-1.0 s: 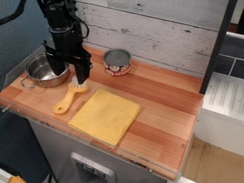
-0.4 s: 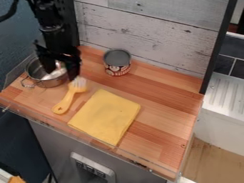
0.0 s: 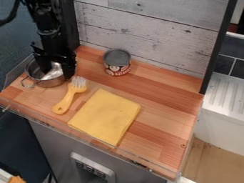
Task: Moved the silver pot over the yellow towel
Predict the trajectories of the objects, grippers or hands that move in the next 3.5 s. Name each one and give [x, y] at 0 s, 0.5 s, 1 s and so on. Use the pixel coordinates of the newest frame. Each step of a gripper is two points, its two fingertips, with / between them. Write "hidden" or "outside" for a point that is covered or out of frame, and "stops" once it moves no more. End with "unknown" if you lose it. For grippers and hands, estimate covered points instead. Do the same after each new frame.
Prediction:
silver pot: [47, 71] [46, 70] [44, 71] [50, 68] [94, 53] [145, 73] [142, 78] [139, 83]
black robot gripper: [45, 73]/[67, 79] [51, 75]/[65, 80] [54, 76]/[62, 80] [64, 73]/[68, 75] [112, 61]/[116, 63] [161, 84]/[164, 87] [158, 92]/[161, 94] [155, 99]/[158, 102]

